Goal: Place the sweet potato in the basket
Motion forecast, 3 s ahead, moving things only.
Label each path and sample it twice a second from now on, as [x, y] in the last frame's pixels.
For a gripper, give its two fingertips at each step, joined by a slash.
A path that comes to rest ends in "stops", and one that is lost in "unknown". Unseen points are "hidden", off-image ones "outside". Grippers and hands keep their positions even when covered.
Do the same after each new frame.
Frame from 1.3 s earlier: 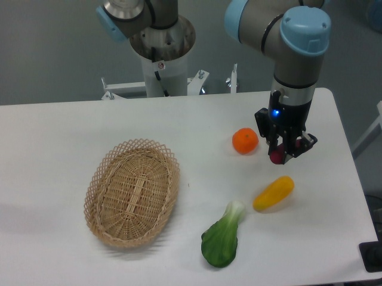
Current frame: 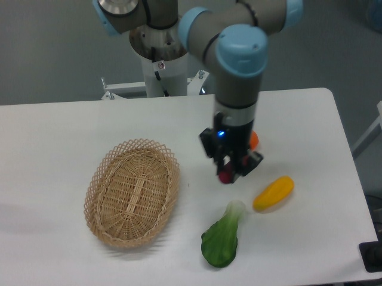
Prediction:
purple sweet potato: [233, 170] [175, 188] [141, 184] [131, 186] [133, 194] [135, 200] [135, 200]
gripper: [233, 179]/[220, 172] [174, 203]/[160, 198] [131, 194]/[120, 188] [126, 200]/[116, 193] [132, 204]/[107, 188] [176, 196]/[141, 187] [263, 169]/[227, 160]

